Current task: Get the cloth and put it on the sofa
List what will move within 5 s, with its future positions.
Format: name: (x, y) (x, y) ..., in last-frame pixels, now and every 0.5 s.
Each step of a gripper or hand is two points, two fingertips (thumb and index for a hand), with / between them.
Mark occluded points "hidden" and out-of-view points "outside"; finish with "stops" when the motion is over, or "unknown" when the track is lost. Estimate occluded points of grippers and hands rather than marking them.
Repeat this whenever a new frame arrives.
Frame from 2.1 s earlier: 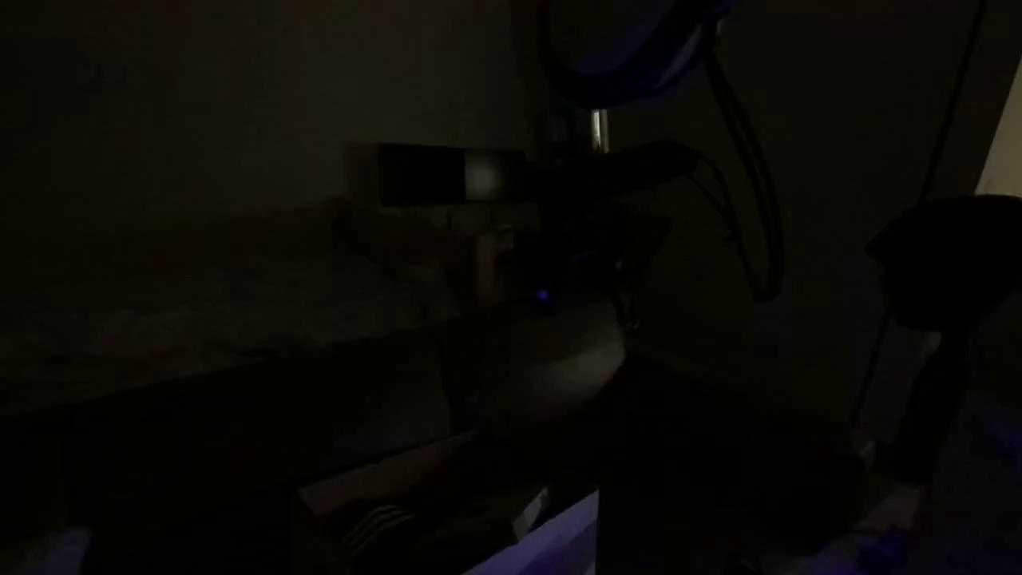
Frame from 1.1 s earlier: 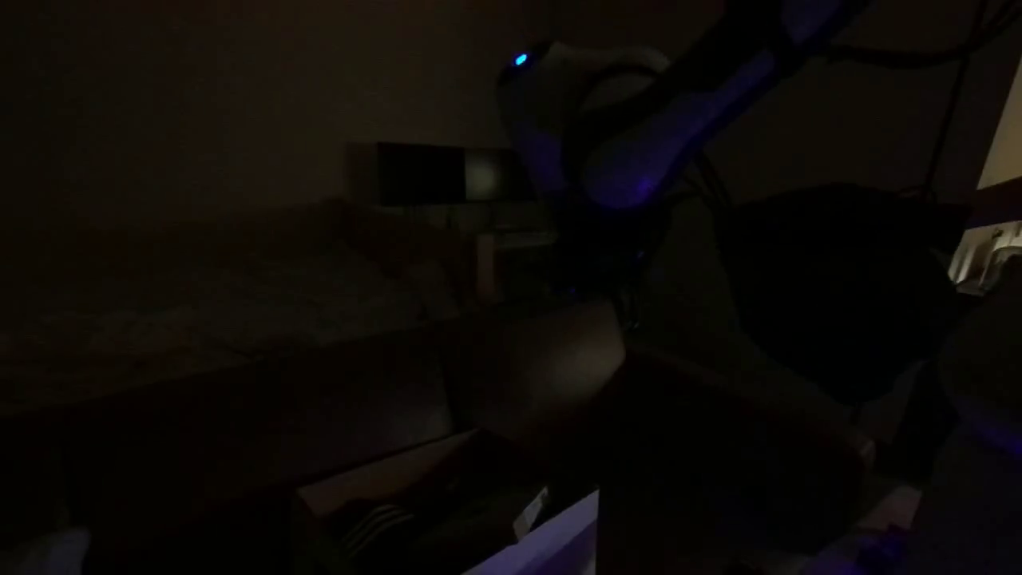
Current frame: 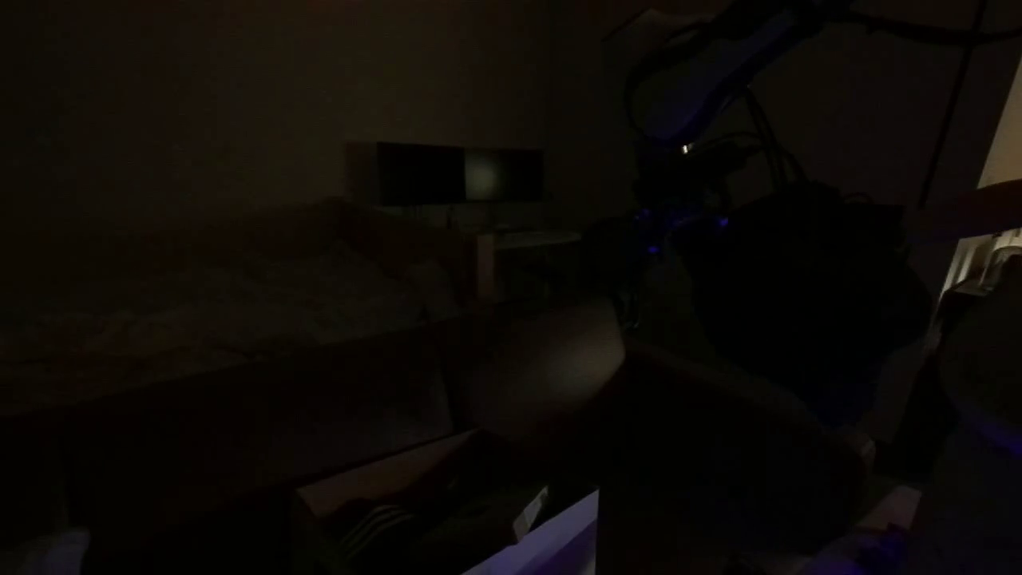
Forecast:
black cloth: (808, 295) (798, 309) (770, 332) (723, 345) (724, 344) (725, 342) (727, 345) (732, 352) (729, 352) (721, 365) (703, 384)
human hand: (872, 236)/(862, 216) (859, 240)/(847, 219) (849, 235)/(836, 214) (841, 226)/(828, 205) (836, 222)/(823, 201) (831, 218)/(818, 197) (829, 222)/(816, 202) (830, 234)/(816, 215) (834, 233)/(823, 213) (802, 278)/(786, 260) (782, 284)/(766, 267)
gripper: (718, 240)/(665, 260) (753, 255)/(699, 276) (764, 276)/(712, 297) (728, 271)/(680, 291) (739, 265)/(691, 284) (750, 274)/(707, 291) (724, 283)/(704, 290) (680, 283)/(679, 283) (671, 263)/(668, 264) (711, 237)/(685, 250) (760, 236)/(715, 263)

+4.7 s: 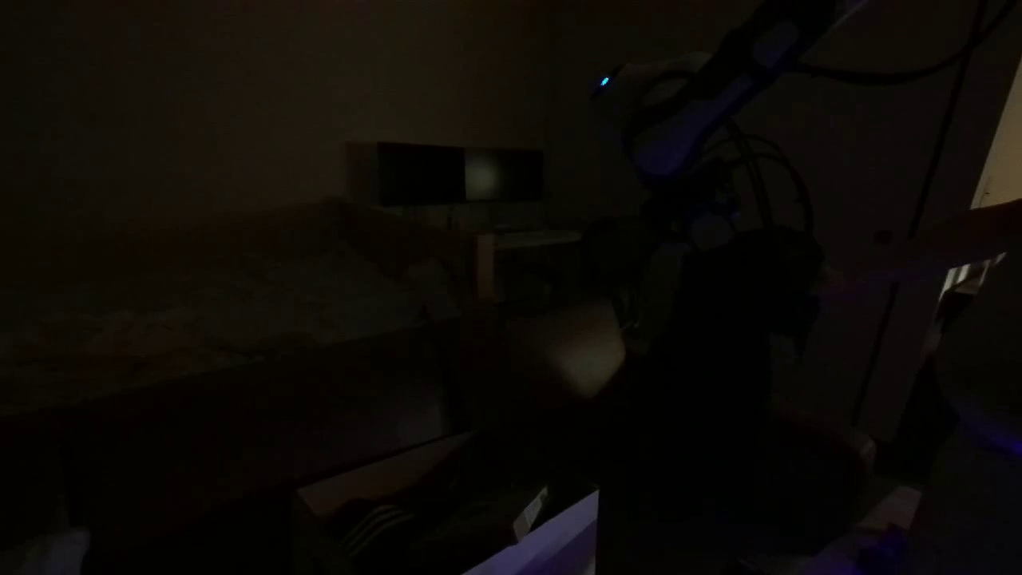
black cloth: (719, 371) (696, 391) (689, 399) (689, 399) (686, 403) (656, 391) (628, 341) (581, 294) (509, 314) (471, 349) (452, 377)
human hand: (789, 295)/(771, 278) (778, 278)/(763, 262) (768, 275)/(753, 259) (762, 282)/(747, 264) (767, 303)/(748, 286) (778, 324)/(754, 310) outside outside outside outside outside
gripper: (734, 231)/(700, 249) (759, 242)/(715, 269) (746, 255)/(702, 281) (727, 269)/(701, 282) (700, 282)/(693, 286) (654, 250)/(647, 252) (641, 164)/(633, 165) (601, 69)/(592, 70) (506, 50)/(497, 50) (446, 145)/(437, 147) (420, 185)/(412, 188)

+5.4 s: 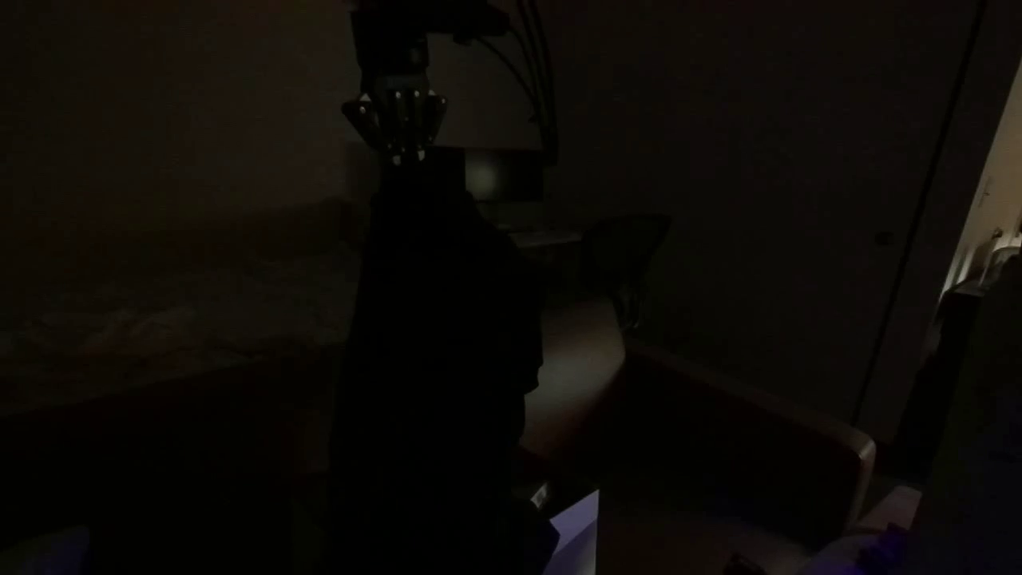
black cloth: (438, 399) (429, 422) (429, 445) (443, 460) (446, 475) (447, 493) (449, 503) stops
gripper: (414, 180)/(405, 183) (416, 227)/(408, 230) (436, 297)/(429, 300) (487, 312)/(481, 316) (479, 360)/(473, 364) (466, 425)/(460, 430) (487, 504)/(481, 510) (476, 500)/(463, 512) (467, 449)/(433, 477) (471, 361)/(425, 388) (521, 309)/(474, 328)

